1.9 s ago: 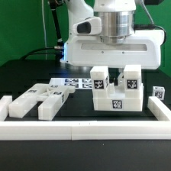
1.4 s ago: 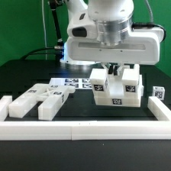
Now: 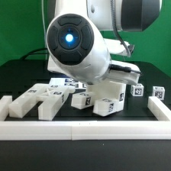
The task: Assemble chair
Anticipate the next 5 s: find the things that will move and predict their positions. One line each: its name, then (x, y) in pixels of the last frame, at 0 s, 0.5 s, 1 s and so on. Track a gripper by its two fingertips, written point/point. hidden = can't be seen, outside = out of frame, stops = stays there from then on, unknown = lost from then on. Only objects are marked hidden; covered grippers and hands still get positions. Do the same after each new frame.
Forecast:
white chair seat with legs: (104, 92) (108, 92) (111, 92) stops
gripper: (98, 75)/(100, 76) (84, 75)/(108, 80) (68, 75)/(93, 78) (66, 81)/(91, 84) (60, 80)/(87, 80) (56, 83)/(83, 84) (37, 89)/(65, 89) (33, 93)/(60, 95) (35, 95)/(62, 97) (35, 95)/(62, 97) (35, 97)/(62, 98)

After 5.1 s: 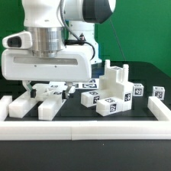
white chair back: (42, 98) (42, 98) (42, 98) (41, 98) (41, 98) (41, 98) (41, 79) (44, 72) (48, 66) (55, 62) (62, 59)
gripper: (35, 97)/(62, 98) (37, 101)/(64, 102) (40, 107)/(66, 108) (41, 107)/(63, 108) (46, 107)/(58, 108) (46, 107)/(58, 108) (46, 90)/(58, 90) (50, 81)/(62, 81) (52, 75)/(64, 75) (61, 68)/(72, 68) (62, 67)/(72, 67)

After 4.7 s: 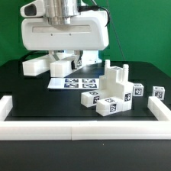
white chair back: (57, 61) (65, 57) (73, 53) (83, 52) (96, 52) (109, 52) (116, 53) (118, 54) (120, 55) (121, 56) (122, 57)
gripper: (61, 68)/(72, 69) (64, 62)/(75, 62) (70, 56)/(80, 56) (80, 52)/(88, 53) (94, 56)/(102, 57) (102, 56)/(109, 58) (109, 55)/(116, 57) (112, 58)/(120, 59) (112, 60)/(120, 61) (117, 61)/(126, 63) (116, 61)/(125, 63)

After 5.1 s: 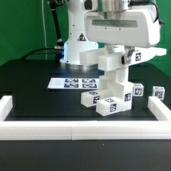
white chair seat with legs: (111, 92) (111, 92) (111, 92) (111, 92) (111, 92) (111, 92) (110, 92) (109, 92) (107, 91) (105, 91) (105, 90)
white chair back: (122, 57) (121, 57) (125, 56) (127, 57) (124, 57) (123, 57) (121, 61) (120, 65) (118, 71) (117, 73) (117, 73)
gripper: (116, 62)/(125, 63) (116, 62)/(124, 63) (118, 60)/(127, 62) (121, 61)/(129, 62) (118, 61)/(127, 63) (117, 62)/(126, 64) (115, 66)/(123, 68) (114, 70)/(123, 72) (114, 70)/(123, 72) (109, 69)/(129, 73) (109, 69)/(129, 73)

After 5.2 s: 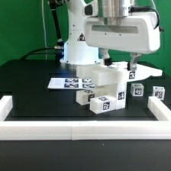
white chair seat with legs: (105, 90) (105, 90) (105, 90) (105, 90) (105, 90) (105, 90) (105, 90) (105, 90) (99, 91) (92, 93) (84, 94)
white chair back: (117, 73) (117, 73) (117, 73) (117, 73) (117, 73) (117, 73) (117, 73) (117, 73) (111, 74) (104, 75) (96, 76)
gripper: (110, 66)/(130, 69) (120, 50)/(141, 52) (140, 52)/(160, 55) (144, 55)/(163, 58) (156, 58)/outside (158, 64)/outside (159, 69)/outside (157, 72)/outside (148, 73)/(168, 78) (141, 74)/(161, 79) (136, 74)/(157, 78)

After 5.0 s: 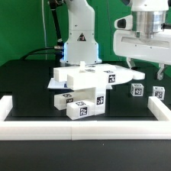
white chair seat with legs: (84, 94) (84, 94) (84, 94) (84, 94) (84, 94) (84, 94) (83, 94) (83, 94) (82, 95) (77, 96) (75, 97)
white chair back: (96, 76) (96, 76) (96, 76) (96, 76) (96, 76) (97, 76) (97, 76) (96, 76) (95, 76) (90, 77) (87, 78)
gripper: (136, 74)/(157, 78) (148, 75)/(169, 80) (151, 81)/outside (151, 81)/outside (151, 81)/outside (150, 85)/outside (150, 86)/outside (153, 85)/outside (152, 85)/outside (142, 88)/(166, 89) (141, 87)/(165, 89)

